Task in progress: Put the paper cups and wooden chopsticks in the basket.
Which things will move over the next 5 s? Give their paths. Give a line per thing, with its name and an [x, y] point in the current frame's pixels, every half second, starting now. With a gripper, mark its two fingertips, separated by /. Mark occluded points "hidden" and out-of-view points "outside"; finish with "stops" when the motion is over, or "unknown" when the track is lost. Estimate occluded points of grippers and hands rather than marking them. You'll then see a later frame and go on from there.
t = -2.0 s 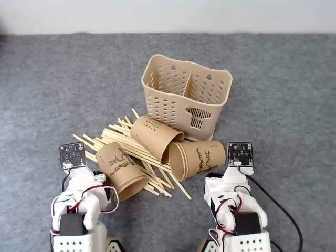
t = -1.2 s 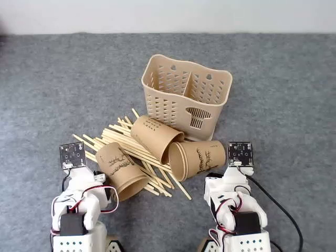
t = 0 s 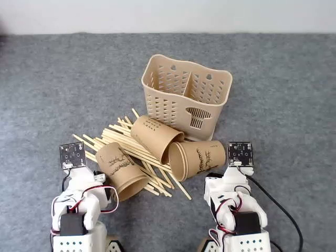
brown paper cup: [122, 172] [116, 176] [89, 183] [61, 189] [34, 192] [22, 191] stops
brown paper cup: [196, 159] [196, 159] [196, 159] [196, 159] [196, 158] [197, 151] [208, 149] [226, 153] [235, 154] stops
left gripper: [89, 175]/[94, 175] [74, 161]/[79, 159] [67, 160]/[72, 158] [64, 159]/[68, 157] [64, 159]/[68, 156] [64, 159]/[68, 156] [64, 159]/[69, 157] [64, 159]/[69, 157] [57, 152]/[62, 150] [50, 173]/[56, 172] [35, 184]/[40, 182]
right gripper: [218, 176]/[224, 176] [216, 173]/[223, 174] [205, 157]/[211, 157] [186, 154]/[194, 152] [180, 156]/[190, 150] [200, 151]/[209, 147] [223, 150]/[230, 148] [242, 153]/[248, 152] [250, 141]/[286, 141] [229, 152]/[269, 142] [197, 164]/[216, 137]

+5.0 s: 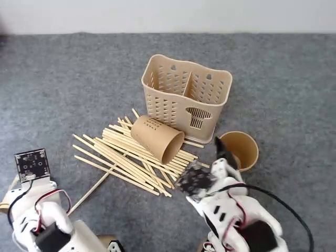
brown paper cup: [158, 138] [158, 138] [158, 138] [158, 138] [158, 138] [155, 140] [153, 152] [170, 157] [209, 154] [235, 153] [245, 152]
right gripper: [197, 164]/[216, 137] [177, 157]/[189, 131] [169, 159]/[175, 131] [170, 160]/[175, 130] [166, 154]/[167, 133] [162, 151]/[163, 129] [164, 148]/[167, 139] [185, 153]/[189, 147] [224, 154]/[229, 148] [249, 152]/[255, 148] [256, 150]/[262, 145]

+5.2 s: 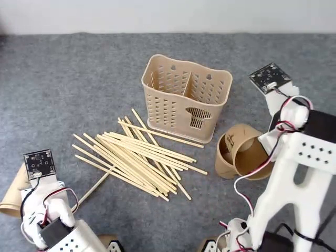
brown paper cup: [22, 191] [22, 191] [22, 191] [22, 191] [22, 191] [22, 191] [26, 187] [40, 175] [45, 171] [46, 171] [51, 166]
brown paper cup: [249, 151] [244, 150] [239, 149] [238, 151] stops
left gripper: [35, 182]/[40, 180] [35, 182]/[40, 180] [35, 182]/[40, 180] [35, 182]/[40, 180] [22, 184]/[28, 184] [12, 200]/[18, 201] [19, 206]/[26, 208] [37, 188]/[47, 190] [40, 180]/[56, 181] [37, 177]/[59, 180] [37, 166]/[52, 167]
right gripper: [259, 149]/[265, 144] [256, 146]/[262, 142] [252, 144]/[259, 140] [251, 140]/[263, 133] [250, 146]/[266, 136] [249, 151]/[266, 141] [249, 151]/[266, 141] [249, 151]/[266, 141] [249, 151]/[266, 141] [249, 151]/[266, 141] [250, 143]/[268, 133]

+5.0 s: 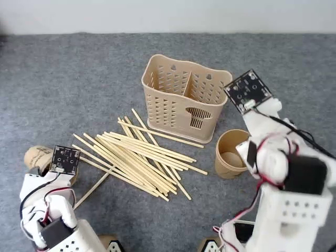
brown paper cup: [51, 166] [48, 159] [82, 150] [136, 153] [195, 150] [243, 151] [245, 151] [244, 150] [239, 150] stops
left gripper: [37, 166]/[52, 167] [30, 154]/[39, 157] [58, 144]/[64, 149] [112, 131]/[118, 134] [177, 134]/[184, 137] [229, 140]/[235, 143] [236, 146]/[243, 150] [223, 136]/[236, 144] [182, 117]/[205, 133] [96, 117]/[129, 131] [70, 134]/[99, 135]
right gripper: [250, 143]/[268, 133] [258, 154]/[277, 147] [276, 178]/[294, 177] [272, 180]/[288, 185] [278, 178]/[294, 184] [285, 183]/[300, 190] [287, 185]/[302, 191] [287, 185]/[302, 191] [285, 184]/[301, 190] [277, 178]/[295, 182] [270, 157]/[291, 160]

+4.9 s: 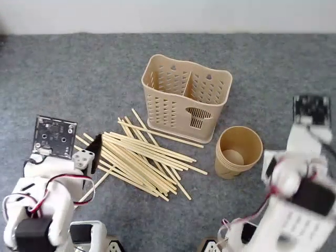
brown paper cup: [239, 150] [239, 150] [241, 145] [243, 139] [243, 129] [230, 108] [217, 86] [210, 79] [208, 84] stops
brown paper cup: [238, 152] [238, 152] [240, 147] [242, 140] [242, 131] [229, 109] [216, 88] [209, 82] [206, 89] stops
brown paper cup: [236, 154] [236, 154] [238, 149] [241, 142] [241, 132] [228, 111] [215, 90] [208, 85] [205, 92] stops
left gripper: [71, 132]/[101, 134] [68, 142]/[94, 141] [71, 150]/[95, 148] [76, 156]/[99, 156] [80, 161]/[102, 161] stops
right gripper: [273, 159]/[295, 163] [257, 149]/[277, 151] [257, 144]/[273, 146] [261, 140]/[272, 141] [261, 132]/[269, 133] [249, 112]/[257, 112] [238, 91]/[245, 91] [229, 84]/[237, 84] [223, 84]/[238, 84] [218, 87]/[242, 82] [208, 96]/[230, 89]

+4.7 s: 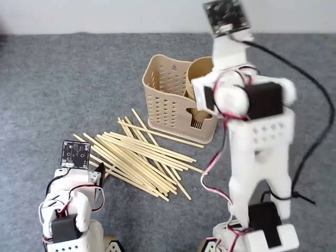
small bundle of wooden chopsticks: [151, 148] [151, 148] [151, 148] [151, 148] [150, 148] [146, 148] [143, 151] [140, 148] [135, 132] [119, 103] [117, 72]
wooden chopstick: [161, 134] [161, 134] [161, 134] [161, 134] hidden [151, 145] [146, 149] [142, 147] [137, 132] [138, 135] [140, 135]
left gripper: [81, 162]/[103, 162] [81, 162]/[103, 162] [55, 162]/[76, 157] [55, 163]/[77, 159] [56, 163]/[77, 160] [56, 163]/[77, 160] [56, 163]/[77, 160] [56, 163]/[77, 160] [59, 164]/[81, 161] stops
right gripper: [208, 97]/[231, 92] [207, 94]/[230, 87] [166, 119]/[186, 107] [149, 139]/[166, 122] [139, 152]/[151, 134] [138, 152]/[145, 140] [138, 153]/[142, 146] [135, 150]/[139, 144] [131, 134]/[134, 129] [118, 108]/[122, 102] [115, 74]/[120, 69]

